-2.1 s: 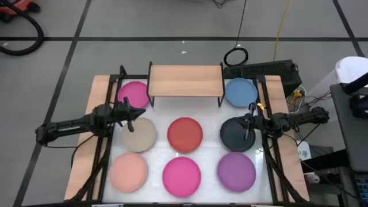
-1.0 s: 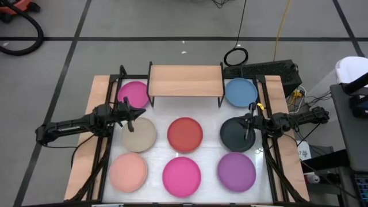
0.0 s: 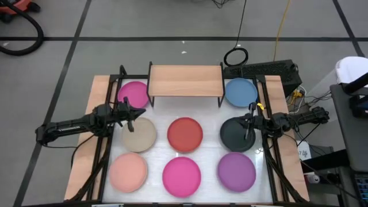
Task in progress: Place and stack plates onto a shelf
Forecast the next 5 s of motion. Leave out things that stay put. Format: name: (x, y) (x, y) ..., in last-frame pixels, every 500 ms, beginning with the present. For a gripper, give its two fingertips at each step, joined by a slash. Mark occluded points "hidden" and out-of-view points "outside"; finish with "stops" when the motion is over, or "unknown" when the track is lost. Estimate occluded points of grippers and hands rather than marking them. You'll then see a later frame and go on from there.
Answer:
robot's right gripper: (233, 119)/(233, 119) (233, 119)/(233, 119) (233, 119)/(233, 119) (233, 119)/(233, 119) (233, 119)/(233, 119) (233, 118)/(233, 118) (236, 114)/(236, 114) (235, 114)/(235, 114) (222, 124)/(222, 124) (208, 144)/(208, 143) (201, 153)/(198, 147)

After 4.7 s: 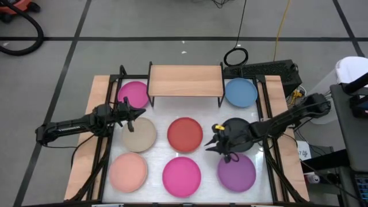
red plate: (185, 135) (185, 135) (185, 131) (186, 128) (188, 122) (193, 105) (197, 88) (202, 75) (203, 78) stops
robot's right gripper: (205, 150)/(204, 146) (199, 151)/(197, 145) (198, 145)/(197, 140) (197, 142)/(197, 142) (195, 135)/(195, 135) (207, 91)/(207, 91) (203, 88)/(203, 88) (200, 92)/(200, 92) (199, 94)/(199, 91) (201, 98)/(202, 94) (215, 136)/(214, 132)

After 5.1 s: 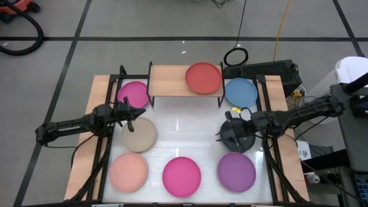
magenta plate: (133, 95) (133, 95) (133, 95) (133, 95) (133, 95) (133, 95) (133, 95) (133, 95) (131, 84) (128, 73) (147, 61)
robot's left gripper: (146, 110)/(146, 110) (143, 105)/(143, 105) (133, 96)/(133, 96) (135, 109)/(135, 109) (131, 111)/(134, 114) (134, 106)/(138, 110) (137, 107)/(140, 111) (134, 106)/(138, 110) (131, 110)/(131, 110) (128, 97)/(128, 97) (158, 76)/(158, 76)

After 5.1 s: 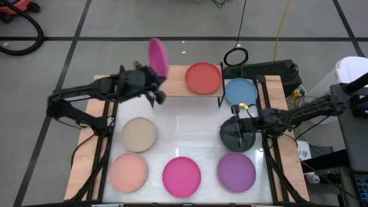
magenta plate: (158, 59) (201, 71) (203, 76) stops
robot's left gripper: (167, 78)/(167, 78) (199, 91)/(199, 91) (198, 90)/(198, 91) (197, 85)/(198, 90) (191, 80)/(194, 87) (183, 105)/(187, 112) (176, 115)/(179, 121) (173, 112)/(177, 118) (172, 114)/(175, 120) (164, 117)/(168, 123) (164, 118)/(168, 124)
robot's right gripper: (221, 131)/(220, 127) (238, 123)/(237, 118) (237, 124)/(236, 119) (236, 124)/(235, 120) (234, 125)/(233, 121) (227, 123)/(227, 119) (223, 122)/(223, 118) (224, 114)/(225, 110) (225, 116)/(226, 112) (232, 112)/(233, 109) (233, 108)/(235, 106)

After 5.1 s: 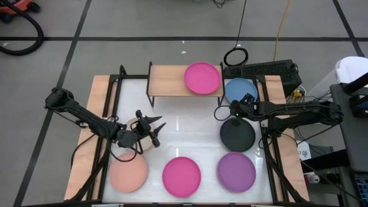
blue plate: (241, 93) (241, 93) (241, 93) (241, 91) (242, 88) (239, 82) (229, 66) (202, 71) (202, 76) stops
robot's left gripper: (162, 117)/(166, 122) (153, 115)/(155, 119) (153, 115)/(154, 119) (153, 115)/(154, 119) (153, 115)/(154, 119) (153, 115)/(154, 119) (153, 112)/(154, 116) (153, 112)/(154, 116) (153, 113)/(155, 116) (159, 119)/(161, 123) (168, 128)/(169, 133)
robot's right gripper: (234, 108)/(235, 105) (236, 105)/(238, 102) (234, 106)/(237, 102) (237, 105)/(241, 101) (236, 103)/(236, 103) (234, 92)/(234, 92) (221, 80)/(221, 80) (199, 89)/(199, 89) (200, 90)/(202, 85) (207, 103)/(210, 96) (210, 124)/(211, 117)

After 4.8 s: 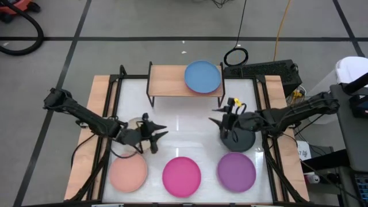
beige plate: (139, 135) (139, 135) (139, 135) (139, 134) (139, 130) (139, 126) (140, 120) (143, 104) (146, 87) (171, 83) (196, 78)
robot's left gripper: (167, 127)/(169, 131) (163, 130)/(165, 134) (153, 132)/(156, 135) (155, 130)/(158, 133) (155, 131)/(158, 134) (152, 131)/(155, 133) (152, 131)/(152, 131) (148, 121)/(148, 122) (160, 103)/(160, 103) (190, 89)/(190, 90) (199, 92)/(199, 93)
robot's right gripper: (210, 118)/(211, 111) (210, 125)/(212, 118) (210, 125)/(212, 118) (210, 125)/(212, 118) (210, 125)/(212, 118) (210, 125)/(212, 118) (210, 125)/(211, 118) (210, 125)/(211, 118) (214, 118)/(216, 111) (235, 99)/(241, 93) (236, 99)/(241, 94)

